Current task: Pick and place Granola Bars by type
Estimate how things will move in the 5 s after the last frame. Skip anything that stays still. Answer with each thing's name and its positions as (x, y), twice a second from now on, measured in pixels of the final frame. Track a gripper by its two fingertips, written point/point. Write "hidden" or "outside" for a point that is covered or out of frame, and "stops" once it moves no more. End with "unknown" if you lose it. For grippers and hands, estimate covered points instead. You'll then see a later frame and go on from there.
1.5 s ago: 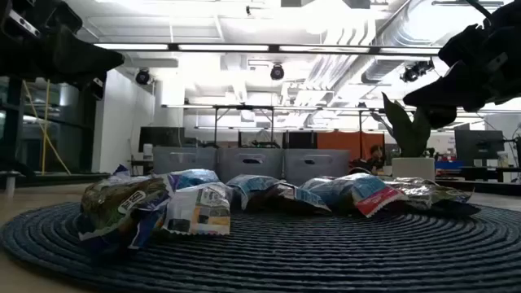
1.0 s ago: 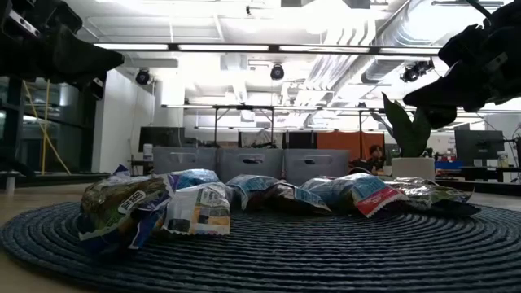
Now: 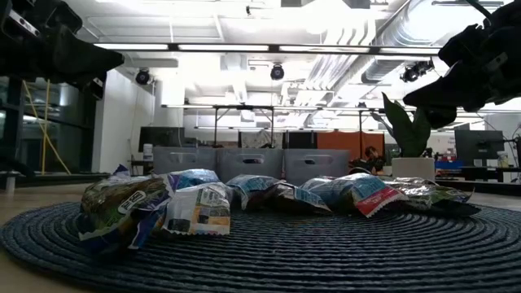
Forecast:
right gripper: (404, 99)/(405, 102) (404, 99)/(405, 102) (404, 99)/(405, 102) (404, 99)/(405, 102) (404, 99)/(405, 102) (402, 94)/(404, 97) (399, 75)/(401, 77) (384, 20)/(380, 31) (308, 0)/(309, 0) (251, 18)/(253, 25) (226, 49)/(229, 53)

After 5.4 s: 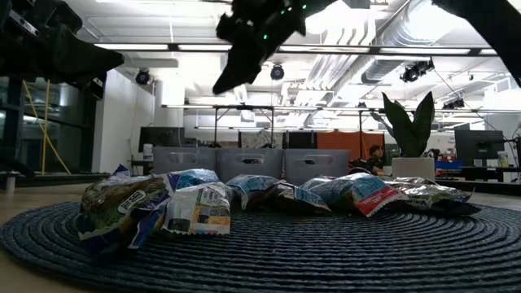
right gripper: (213, 90)/(216, 93) (196, 118)/(201, 120) (183, 146)/(193, 151) (176, 170)/(191, 171) (171, 181)/(190, 180) (178, 183)/(195, 181) (186, 185)/(201, 183) (193, 189)/(205, 186) (196, 190)/(206, 188) (198, 189)/(204, 187) (197, 172)/(202, 173)

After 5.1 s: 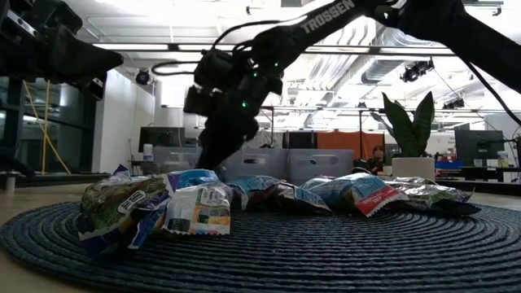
blue and silver granola bar: (186, 166) (164, 129) (178, 107) (192, 85) (200, 94) (205, 123) (209, 151) hidden hidden hidden hidden
right gripper: (197, 168)/(202, 169) (173, 133)/(178, 135) (182, 110)/(189, 112) (192, 86)/(201, 90) (198, 91)/(208, 96) (201, 116)/(212, 121) (204, 141)/(216, 146) (203, 144)/(214, 148) (192, 138)/(203, 145) (175, 100)/(183, 112) (171, 43)/(178, 54)

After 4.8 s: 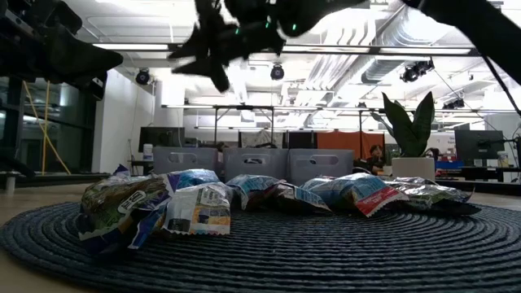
green, purple and blue granola bar: (125, 212) (125, 212) (125, 212) (125, 212) (125, 212) (125, 212) (125, 212) (129, 212) (135, 209) (132, 199) (128, 175)
white and orange granola bar: (195, 210) (195, 210) (195, 210) (195, 210) (195, 210) (195, 210) (195, 210) (197, 210) (203, 212) (205, 216) (207, 220)
right gripper: (167, 58)/(172, 72) (177, 22)/(187, 27) (183, 0)/(195, 1) outside outside (56, 76)/(128, 108) (59, 141)/(138, 165) (59, 188)/(140, 186) (49, 213)/(140, 198) (59, 217)/(140, 202) (67, 210)/(138, 194)

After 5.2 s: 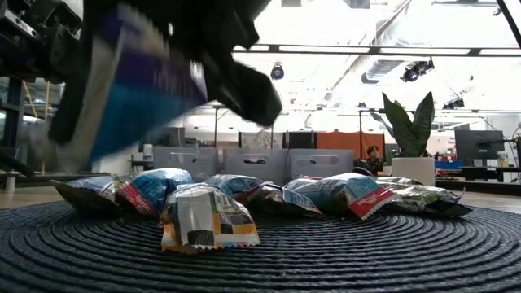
green, purple and blue granola bar: (124, 94) hidden hidden (173, 28) (194, 52) (209, 71) (203, 110) (201, 133) (204, 145) hidden hidden
right gripper: (57, 142)/(129, 130) (100, 77)/(144, 71) (142, 13)/(160, 12) (173, 18)/(175, 31) (199, 48)/(200, 59) (211, 68)/(214, 77) (206, 106)/(210, 114) (204, 130)/(208, 138) (205, 140)/(211, 146) (197, 143)/(207, 145) (190, 117)/(198, 127)

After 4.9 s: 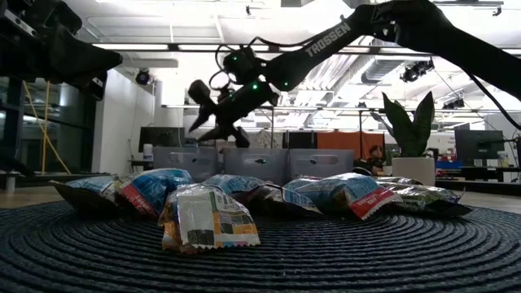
right gripper: (189, 131)/(197, 141) (196, 61)/(202, 73) (235, 26)/(240, 40) (283, 34)/(293, 45) (310, 35)/(323, 46) (330, 33)/(348, 44) (349, 62)/(369, 72) (367, 100)/(389, 108) (385, 137)/(409, 143) (373, 157)/(392, 164) (357, 166)/(382, 177)

